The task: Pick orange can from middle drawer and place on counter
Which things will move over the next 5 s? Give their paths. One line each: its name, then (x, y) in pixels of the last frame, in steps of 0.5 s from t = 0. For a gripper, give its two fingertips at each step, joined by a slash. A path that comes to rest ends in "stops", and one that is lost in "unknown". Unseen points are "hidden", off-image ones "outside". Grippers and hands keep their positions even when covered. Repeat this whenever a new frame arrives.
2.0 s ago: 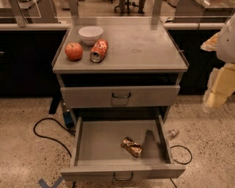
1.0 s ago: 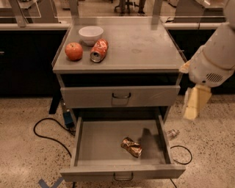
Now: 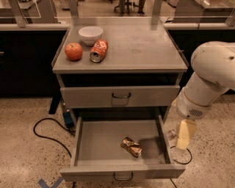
robot gripper with yellow fingers: (180, 149)/(172, 104) (165, 180)/(160, 135) (158, 187)/(155, 140) (157, 185)/(157, 134) (157, 174)/(162, 123) (154, 171)/(157, 122) (142, 165)/(142, 123) (142, 164)/(142, 123) (139, 163)/(140, 125) (136, 162)/(136, 127) (132, 162)/(133, 130)

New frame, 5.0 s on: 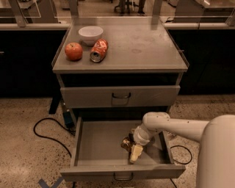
crushed orange can: (132, 147) (132, 147) (132, 147) (131, 148) (130, 149) (131, 149) (135, 150) (135, 141) (135, 132) (135, 122) (133, 109)
robot gripper with yellow fingers: (132, 162)/(133, 130) (133, 163)/(133, 132) (132, 163)/(134, 134) (132, 159)/(133, 138) (132, 157)/(133, 140) (134, 157)/(134, 140) (137, 160)/(137, 140) (137, 152)/(137, 131) (138, 145)/(137, 122) (138, 135)/(135, 111) (136, 122)/(133, 97)

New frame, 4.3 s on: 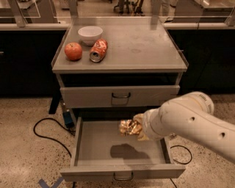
crushed orange can: (135, 127) (133, 113) (132, 100) (131, 85) (132, 64) (133, 61) (138, 57) (144, 54) (152, 45) (152, 48) (154, 53)
robot gripper with yellow fingers: (138, 140)/(136, 116) (137, 126)/(134, 102) (135, 113)/(132, 88) (133, 98)/(131, 73) (133, 76)/(133, 51) (135, 73)/(135, 48) (141, 68)/(140, 45) (148, 62)/(146, 44) (155, 53)/(153, 37) (154, 55)/(152, 39) (155, 61)/(151, 32)

